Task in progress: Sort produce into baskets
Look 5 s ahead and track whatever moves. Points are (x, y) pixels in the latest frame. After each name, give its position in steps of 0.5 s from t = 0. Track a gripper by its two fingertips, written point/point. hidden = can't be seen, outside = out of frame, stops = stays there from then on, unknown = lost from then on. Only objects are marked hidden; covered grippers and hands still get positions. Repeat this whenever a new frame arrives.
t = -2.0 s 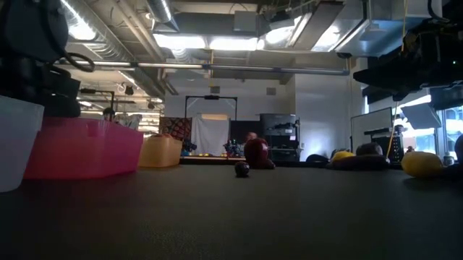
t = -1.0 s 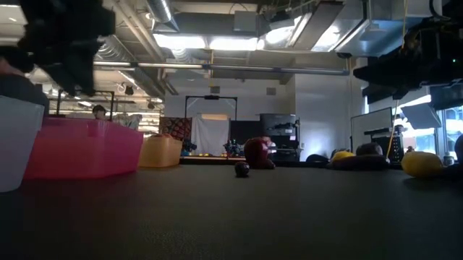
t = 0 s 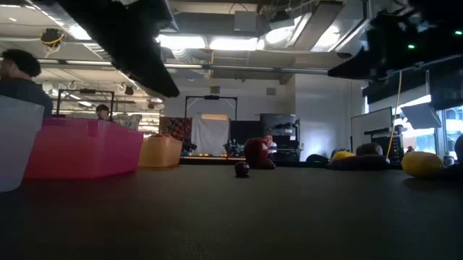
red apple: (256, 152) (256, 152) (256, 152) (256, 152) (251, 152) (245, 151) (239, 150) (223, 149) (216, 152) stops
left gripper: (171, 97)/(179, 94) (173, 98)/(182, 97) (173, 99)/(183, 98) (172, 100)/(184, 99) (172, 100)/(185, 99) stops
right gripper: (328, 74)/(328, 72) (291, 90)/(292, 87) (270, 112)/(275, 109) (250, 134)/(259, 130) (242, 141)/(252, 137) (237, 144)/(247, 140) (232, 147)/(243, 144) (218, 143)/(227, 140) (214, 142)/(221, 139) (215, 133)/(221, 131) (216, 123)/(221, 123)

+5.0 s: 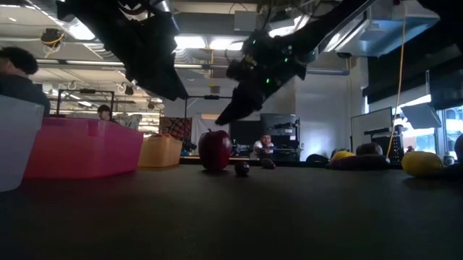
red apple: (215, 150) (215, 150) (215, 150) (215, 150) (215, 150) (215, 150) (215, 150) (210, 150) (208, 144) (192, 110) (175, 103)
left gripper: (174, 100)/(188, 98) (189, 97)/(205, 91) (189, 99)/(209, 91) (191, 104)/(214, 97) (197, 109)/(222, 102) (203, 114)/(230, 107) (203, 128)/(229, 124) (200, 138)/(225, 138) (200, 134)/(222, 137) (183, 100)/(205, 104) (166, 93)/(188, 96)
right gripper: (216, 123)/(221, 123) (260, 115)/(264, 117) (284, 122)/(287, 123) stops

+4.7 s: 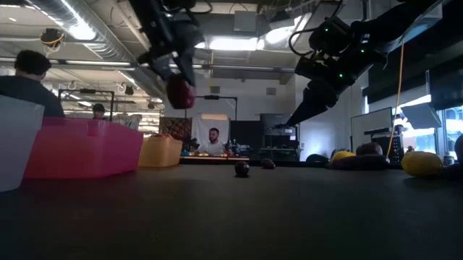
red apple: (181, 91) (171, 111) (161, 131) (153, 147) stops
left gripper: (171, 81)/(194, 85) (162, 100)/(184, 104) (154, 120)/(174, 122) (147, 136)/(166, 136) (146, 136)/(166, 136) (146, 128)/(166, 129) (151, 101)/(171, 97) (157, 101)/(175, 95) (163, 101)/(179, 93) (168, 101)/(182, 92) (168, 101)/(182, 92)
right gripper: (286, 124)/(289, 125) (286, 124)/(289, 125) (286, 124)/(289, 125) (286, 124)/(289, 125) (286, 124)/(289, 125) (286, 124)/(289, 125) (285, 126)/(288, 126) (279, 134)/(286, 134) (274, 143)/(284, 141) (269, 152)/(282, 149) (269, 163)/(278, 159)

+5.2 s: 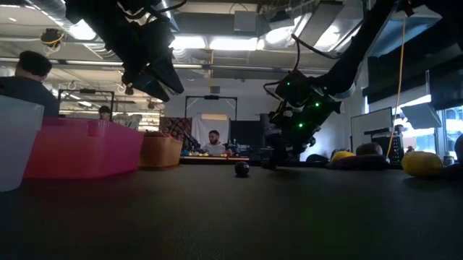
small dark oblong fruit: (268, 164) (268, 162) (244, 126) (229, 102) (222, 87) (212, 77) (195, 70) (74, 45) hidden hidden hidden
left gripper: (168, 101)/(182, 92) (168, 101)/(183, 92) (191, 97)/(205, 90) (214, 97)/(224, 92) (232, 95)/(236, 95) (222, 87)/(226, 86) (202, 81)/(206, 79) (69, 52)/(78, 50) outside outside outside
right gripper: (269, 167)/(277, 163) (271, 165)/(275, 162) (249, 130)/(251, 126) (235, 107)/(236, 103) (228, 90)/(229, 86) (233, 85)/(235, 81) (253, 90)/(255, 86) (270, 109)/(271, 105) stops

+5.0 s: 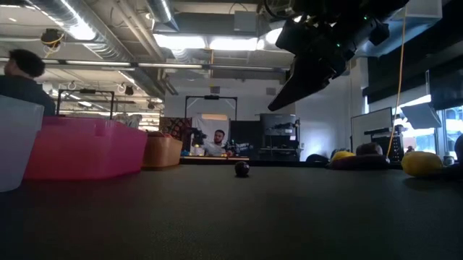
small dark glossy fruit: (242, 169) (242, 169) (242, 169) (240, 169) (239, 168) (235, 147) (225, 87) (215, 39) (214, 34) (209, 25) (203, 15)
left gripper: outside outside (58, 65)/(64, 63) (69, 63)/(75, 60) (80, 61)/(86, 58) (114, 52)/(118, 42) (171, 38)/(174, 16) (205, 33)/(210, 12) (213, 32)/(219, 10) (208, 28)/(215, 7) (201, 23)/(209, 5)
right gripper: (269, 109)/(270, 105) (249, 123)/(252, 119) (231, 149)/(238, 145) (230, 156)/(237, 155) (229, 163)/(236, 164) (227, 149)/(234, 147) (218, 92)/(225, 85) (207, 39)/(215, 37) (207, 33)/(215, 32) (214, 36)/(218, 30) (223, 41)/(221, 28)

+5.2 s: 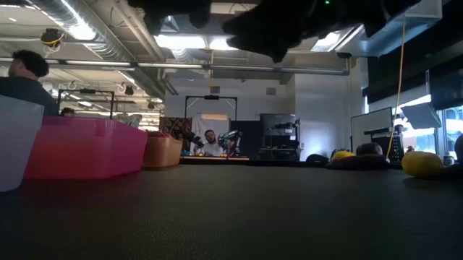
left gripper: (198, 21)/(207, 4) outside outside outside outside outside outside (65, 55)/(70, 50) (125, 75)/(131, 71) (167, 90)/(173, 87) (177, 96)/(181, 92)
right gripper: (226, 43)/(223, 27) (252, 71)/(250, 59) (259, 80)/(258, 69) (258, 80)/(257, 70) (258, 81)/(257, 70) (258, 81)/(257, 71) (262, 82)/(262, 74) (286, 93)/(286, 90) (308, 116)/(310, 114) (327, 136)/(329, 135) (334, 152)/(337, 150)

